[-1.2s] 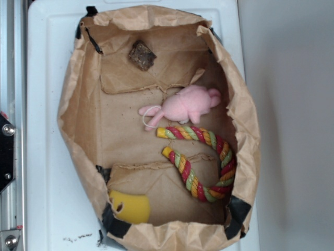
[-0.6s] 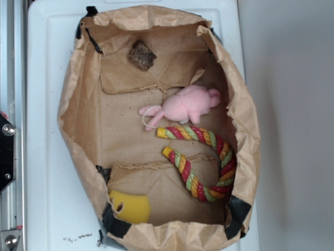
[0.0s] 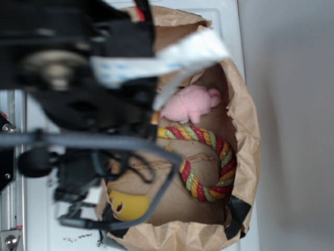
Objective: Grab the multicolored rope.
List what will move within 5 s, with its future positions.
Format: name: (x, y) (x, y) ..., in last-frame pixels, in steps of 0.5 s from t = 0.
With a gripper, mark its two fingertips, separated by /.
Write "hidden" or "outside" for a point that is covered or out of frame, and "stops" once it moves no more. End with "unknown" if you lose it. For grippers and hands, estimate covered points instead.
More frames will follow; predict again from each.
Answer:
black robot gripper: (120, 71)/(117, 128) (174, 93)/(171, 148) (188, 105)/(185, 157) (194, 115)/(190, 165) (201, 130)/(196, 176) (201, 140)/(200, 185) (201, 143)/(205, 187) (201, 144)/(208, 187) (204, 149)/(213, 190) (211, 161)/(220, 195) (216, 174)/(221, 189)

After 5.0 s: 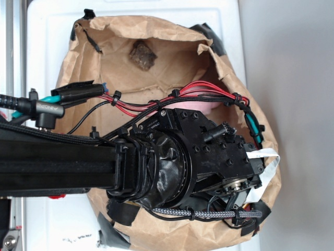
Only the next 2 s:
black robot gripper: (216, 174)/(221, 189) (205, 162)/(210, 177) (194, 141)/(197, 157) (183, 120)/(185, 137) (176, 107)/(177, 125)

